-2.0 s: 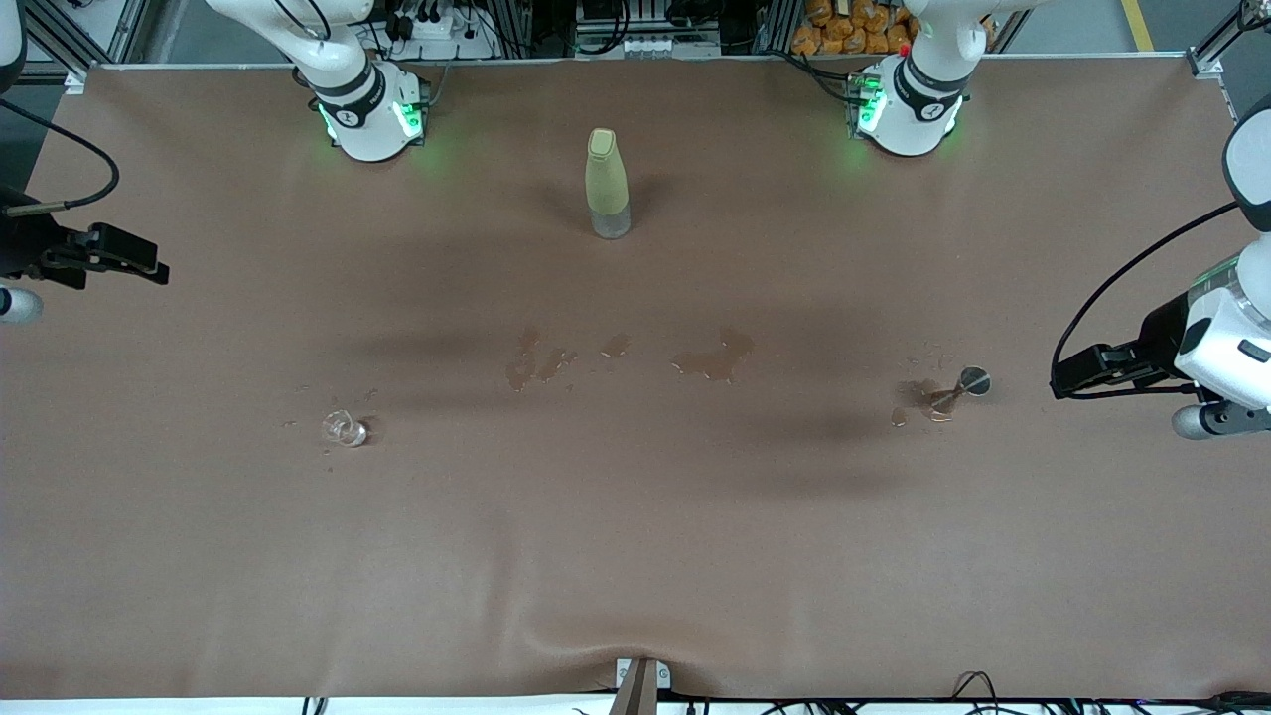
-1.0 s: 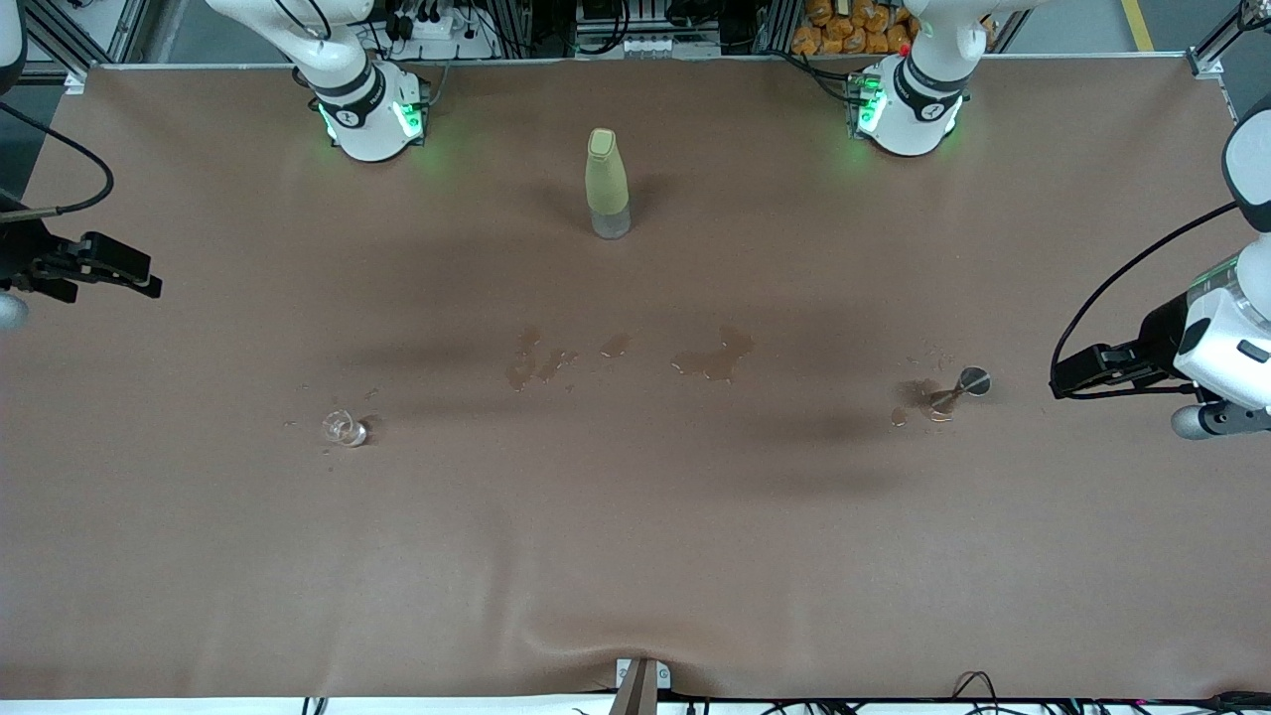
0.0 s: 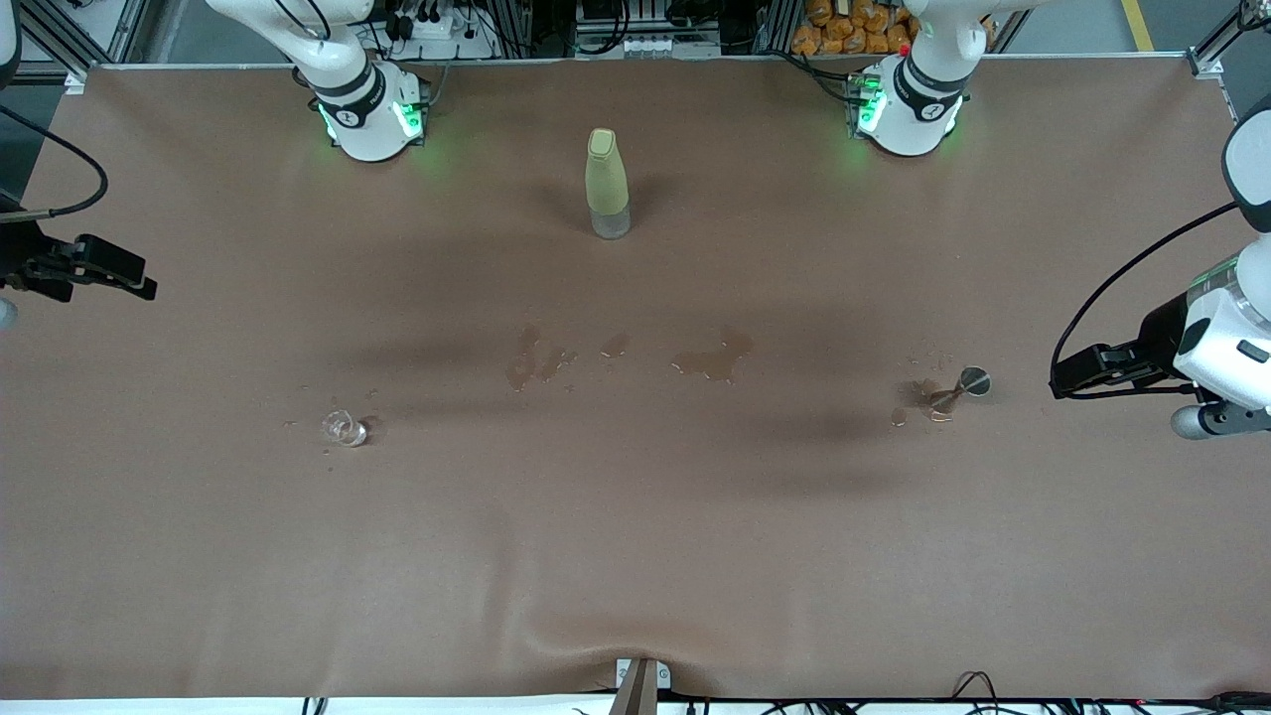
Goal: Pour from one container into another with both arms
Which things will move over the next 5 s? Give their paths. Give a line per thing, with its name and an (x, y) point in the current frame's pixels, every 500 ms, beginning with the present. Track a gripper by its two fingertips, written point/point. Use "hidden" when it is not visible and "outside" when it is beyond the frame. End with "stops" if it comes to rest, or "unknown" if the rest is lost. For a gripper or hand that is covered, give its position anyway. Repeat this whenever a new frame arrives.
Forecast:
robot's left gripper: (1057, 392)/(1130, 383) (1057, 392)/(1130, 383) (1057, 392)/(1129, 382) (1050, 391)/(1122, 383) (1053, 389)/(1127, 384) (1088, 381)/(1166, 384) (1115, 369)/(1192, 384) (1086, 362)/(1143, 416) (1094, 368)/(1122, 436) (1059, 345)/(1061, 408) (1012, 342)/(1006, 398)
robot's right gripper: (73, 294)/(151, 292) (67, 294)/(146, 292) (66, 294)/(145, 292) (65, 295)/(144, 293) (25, 299)/(108, 283) outside/(36, 257) outside outside (46, 431)/(78, 362) (146, 467)/(169, 404) (203, 481)/(221, 424)

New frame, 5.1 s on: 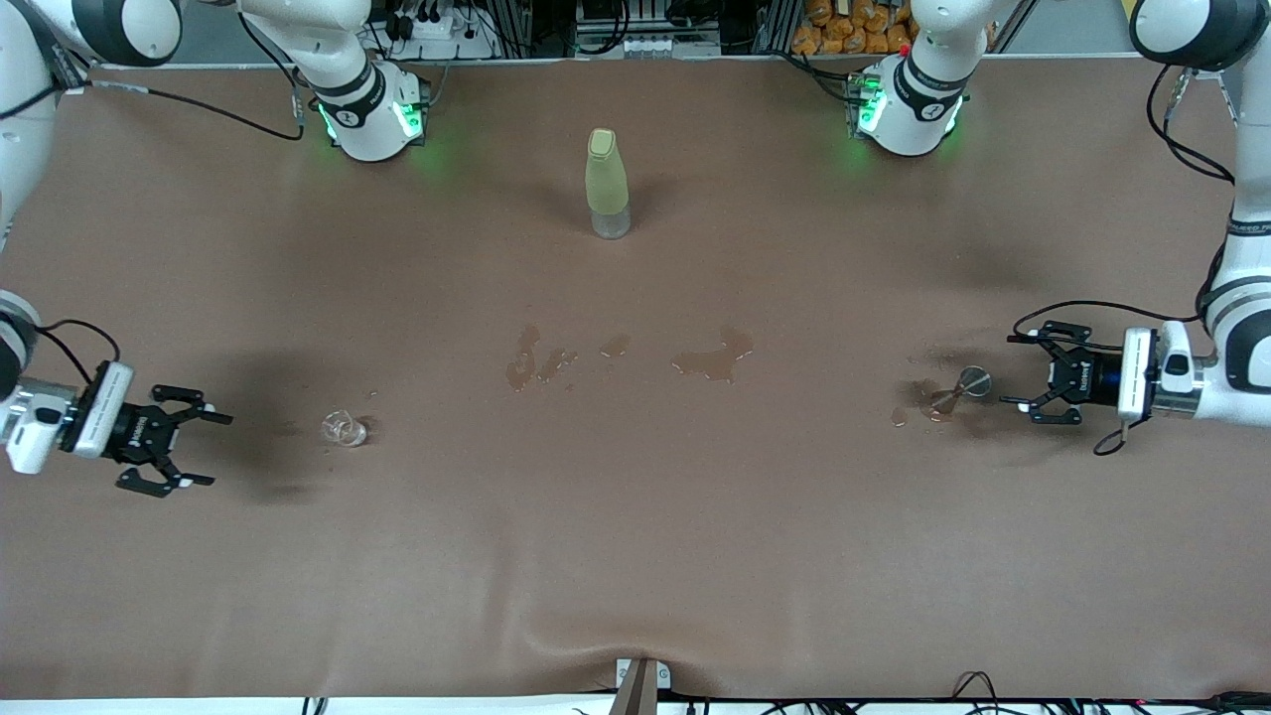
robot's left gripper: (1006, 341)/(999, 397) (986, 348)/(979, 401) (974, 356)/(970, 405) (964, 369)/(961, 397) (963, 376)/(962, 395) (961, 377)/(959, 396) (959, 376)/(957, 398) (960, 373)/(957, 403) (953, 376)/(950, 405) (950, 383)/(948, 402) (949, 390)/(948, 402)
robot's right gripper: (215, 481)/(232, 424) (257, 472)/(271, 420) (289, 456)/(302, 408) (311, 450)/(326, 403) (319, 445)/(334, 398) (327, 444)/(341, 396) (340, 446)/(352, 399) (343, 449)/(356, 402) (356, 453)/(368, 405) (363, 449)/(372, 409) (371, 433)/(373, 424)

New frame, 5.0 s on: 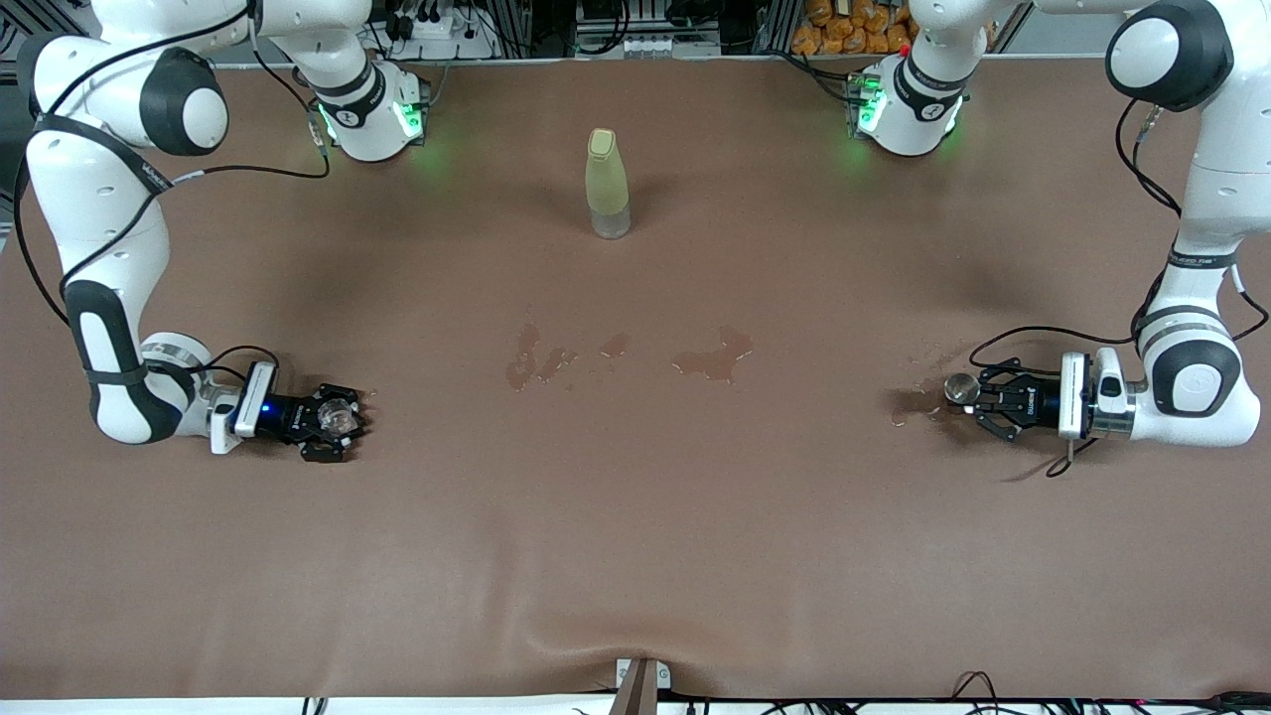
small clear glass: (340, 417) (342, 410) (344, 403) (332, 361) (319, 319) (332, 288) (405, 289) (481, 279) (531, 255) stops
metal jigger: (949, 399) (899, 410) (848, 421) (751, 407) (653, 394) (576, 375) (535, 348) (520, 342) stops
robot's left gripper: (949, 390)/(948, 402) (909, 404)/(908, 417) (836, 413)/(835, 426) (711, 422)/(710, 435) (625, 403)/(625, 417) (573, 371)/(574, 383) (533, 343)/(533, 356) (514, 334)/(514, 346) (516, 337)/(516, 350) stops
robot's right gripper: (371, 433)/(373, 424) (381, 430)/(382, 422) (379, 412)/(380, 403) (372, 379)/(372, 370) (355, 320)/(355, 310) (376, 291)/(376, 282) (449, 293)/(449, 283) (538, 284)/(537, 274) (579, 259)/(578, 249) stops

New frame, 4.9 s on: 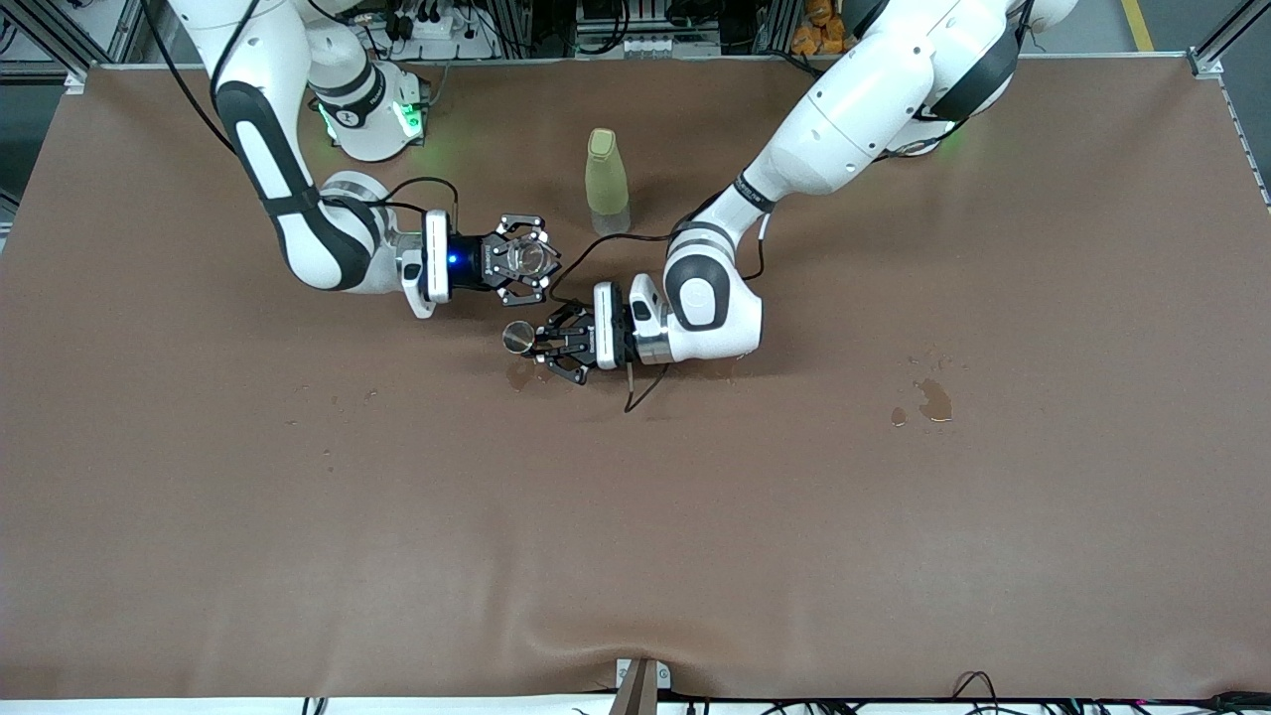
small clear glass: (528, 258) (526, 262) (526, 268) (526, 271) (526, 273) (525, 275) (523, 278) (520, 283) stops

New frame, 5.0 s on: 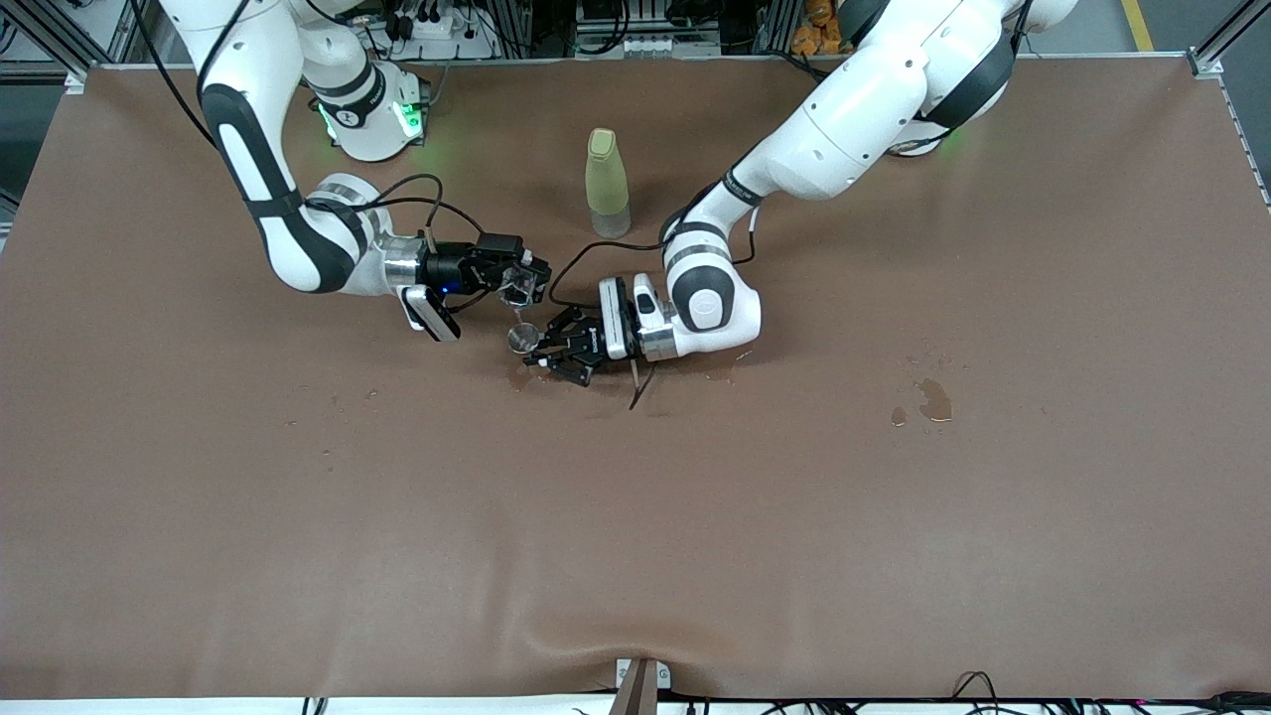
small clear glass: (518, 288) (518, 290) (517, 293) (516, 294) (516, 291) (500, 292) (419, 297) (333, 309) (287, 337) (309, 363) (325, 381)
metal jigger: (528, 348) (528, 348) (528, 348) (528, 348) (530, 348) (542, 357) (598, 374) (692, 376) (812, 368) (917, 358) (945, 357)
robot's left gripper: (521, 349)/(522, 360) (522, 348)/(523, 360) (522, 348)/(523, 360) (522, 348)/(523, 360) (523, 348)/(524, 360) (529, 353)/(531, 365) (586, 381)/(588, 392) (682, 381)/(684, 393) (803, 367)/(804, 379) (912, 358)/(913, 369) (934, 354)/(936, 366)
robot's right gripper: (563, 274)/(561, 268) (563, 274)/(560, 269) (561, 277)/(558, 273) (561, 278)/(557, 275) (561, 277)/(557, 274) (555, 272)/(552, 266) (473, 292)/(471, 283) (364, 308)/(364, 298) (336, 350)/(337, 341) (353, 377)/(354, 369) (364, 394)/(365, 386)

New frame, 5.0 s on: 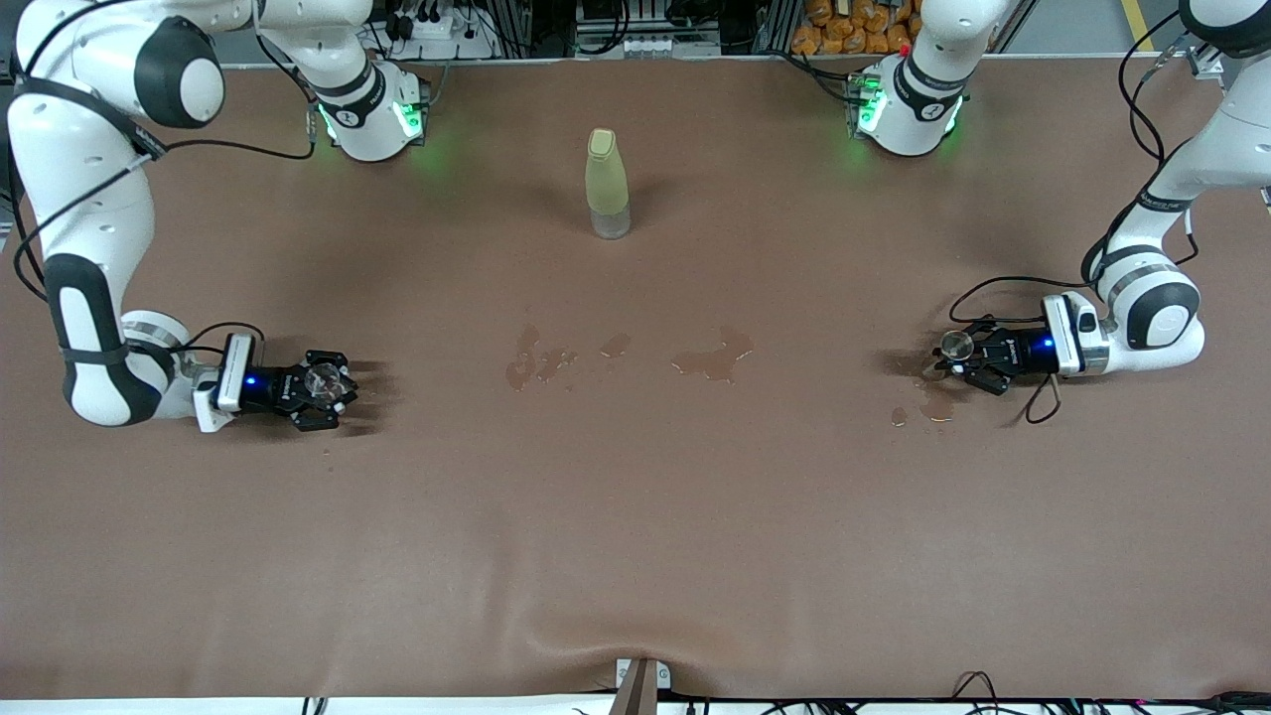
small clear glass: (326, 381) (332, 394) (335, 400) stops
robot's left gripper: (935, 354)/(936, 366) (936, 356)/(938, 367) (938, 349)/(942, 374) (958, 333)/(961, 385) (1034, 326)/(1037, 380) (1121, 331)/(1140, 383) (1147, 346)/(1193, 384) (1136, 349)/(1209, 361) (1133, 371)/(1198, 356) (1090, 377)/(1157, 358) (1047, 396)/(1114, 377)
robot's right gripper: (364, 394)/(365, 386) (370, 407)/(371, 399) (368, 413)/(370, 403) (348, 438)/(355, 393) (275, 440)/(281, 387) (176, 416)/(192, 356) (101, 357)/(143, 310) (97, 296)/(159, 272) (99, 256)/(174, 241) (82, 254)/(161, 242) (86, 259)/(165, 247)

